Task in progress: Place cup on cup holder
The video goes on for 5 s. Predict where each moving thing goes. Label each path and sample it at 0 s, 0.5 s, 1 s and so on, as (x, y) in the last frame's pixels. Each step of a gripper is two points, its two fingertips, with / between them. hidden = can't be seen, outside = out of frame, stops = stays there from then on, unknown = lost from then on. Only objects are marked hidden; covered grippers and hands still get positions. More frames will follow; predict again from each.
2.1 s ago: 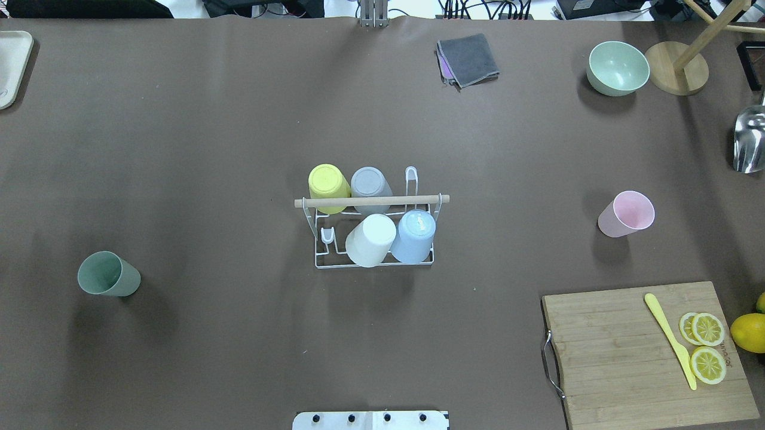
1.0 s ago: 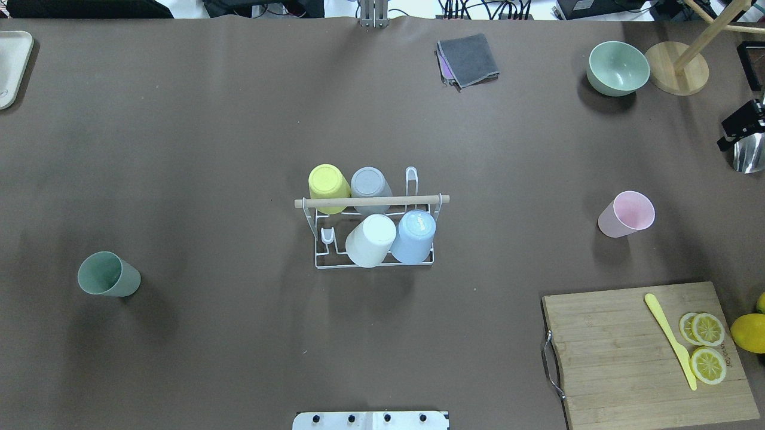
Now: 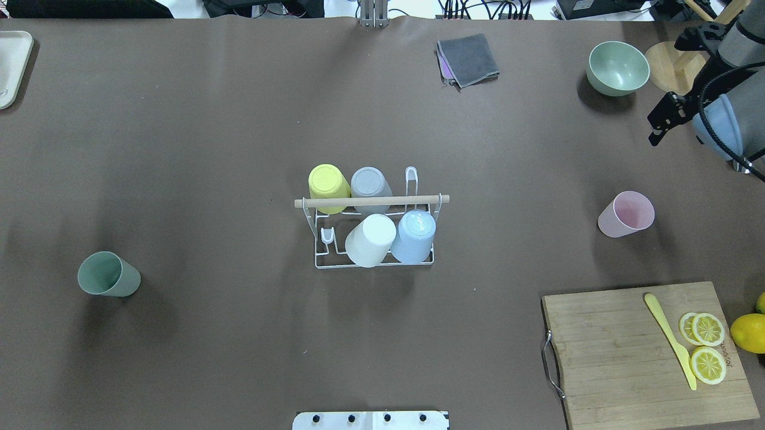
pink cup: (626, 214) (626, 214) (626, 214) (626, 214) (626, 214) (626, 214) (626, 214) (626, 214) (628, 215) (630, 213) (635, 189)
robot's left gripper: outside outside outside outside outside outside/(28, 98) (4, 114)/(60, 113) (46, 134)/(98, 131) (68, 149)/(120, 146) (81, 177)/(130, 177) (73, 217)/(122, 219)
robot's right gripper: (655, 142)/(701, 140) (628, 147)/(672, 145) (608, 158)/(652, 155) (606, 177)/(647, 175) (598, 191)/(639, 191) (600, 201)/(641, 202) (599, 208)/(639, 209) (597, 217)/(638, 217) (600, 224)/(637, 225) (603, 224)/(634, 225) (608, 201)/(637, 202)

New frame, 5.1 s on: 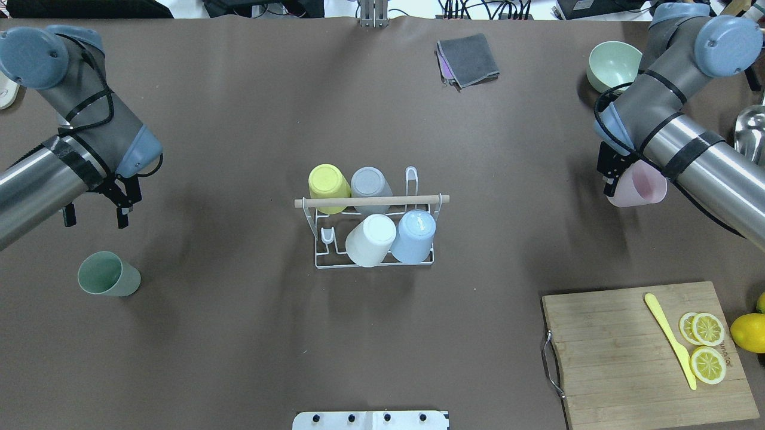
pink cup: (636, 184) (621, 158) (598, 145) (577, 131) (563, 112) (551, 89) (530, 86) (507, 99) (480, 108) (449, 118) (433, 129)
green cup: (109, 275) (108, 275) (105, 278) (102, 282) (102, 285) (91, 263) (48, 191) (17, 131) (18, 72) (20, 8) hidden
robot's left gripper: (73, 222)/(121, 224) (77, 230)/(125, 232) (80, 247)/(128, 250) (74, 272)/(122, 275) (93, 290)/(131, 290) (85, 275)/(123, 273) (33, 197)/(72, 189) (2, 125)/(38, 117) outside/(28, 60) outside outside
robot's right gripper: (609, 196)/(637, 196) (594, 165)/(616, 166) (571, 148)/(585, 147) (551, 131)/(557, 133) (542, 109)/(532, 110) (544, 93)/(523, 79) (529, 88)/(509, 61) (500, 111)/(483, 80) (475, 117)/(460, 83) (446, 134)/(431, 98) (423, 153)/(409, 117)

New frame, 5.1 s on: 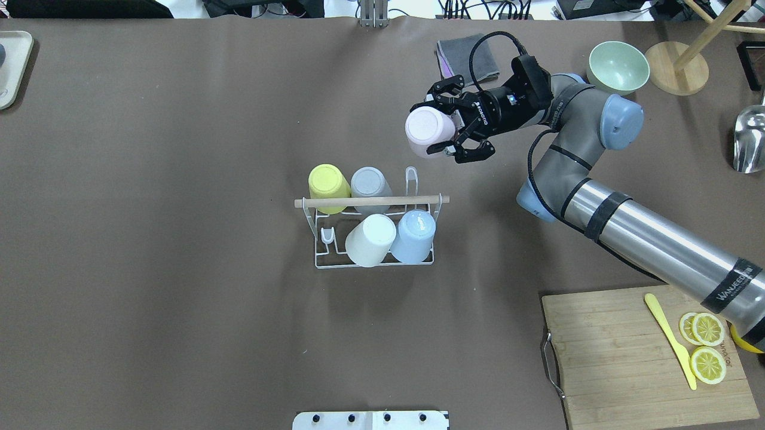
pink cup: (430, 131) (418, 147) (412, 166) (411, 183) stops
green cup: hidden hidden hidden (265, 124) (296, 177) (310, 191) (314, 195) (313, 198) (312, 202) (327, 234) (327, 234)
robot's left gripper: outside outside (190, 17)/(225, 19) (250, 118)/(288, 125) (277, 169)/(316, 179) (294, 180)/(333, 190) (300, 182)/(338, 193) (298, 191)/(335, 201) (291, 188)/(332, 198) (275, 180)/(328, 193) (217, 92)/(276, 102)
robot's right gripper: (421, 155)/(406, 120) (411, 166)/(396, 131) (412, 175)/(396, 140) (420, 174)/(399, 126) (439, 145)/(419, 95) (482, 131)/(458, 93) (540, 90)/(513, 81) (548, 77)/(534, 99) (531, 133)/(551, 168) (567, 184)/(609, 205) (609, 197)/(651, 194)

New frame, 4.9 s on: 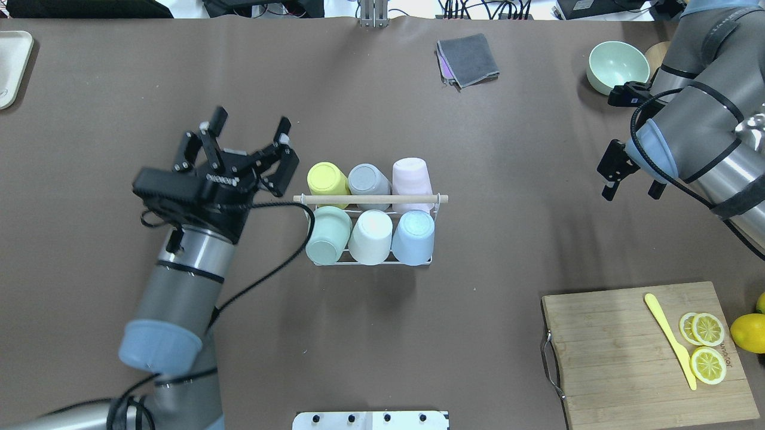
robot's left gripper: (224, 106)/(283, 117) outside outside outside outside outside outside outside outside outside outside
robot's right gripper: (605, 198)/(648, 197) (628, 192)/(664, 179) (652, 200)/(688, 193) (692, 205)/(730, 201) (749, 202)/outside outside outside outside outside stops

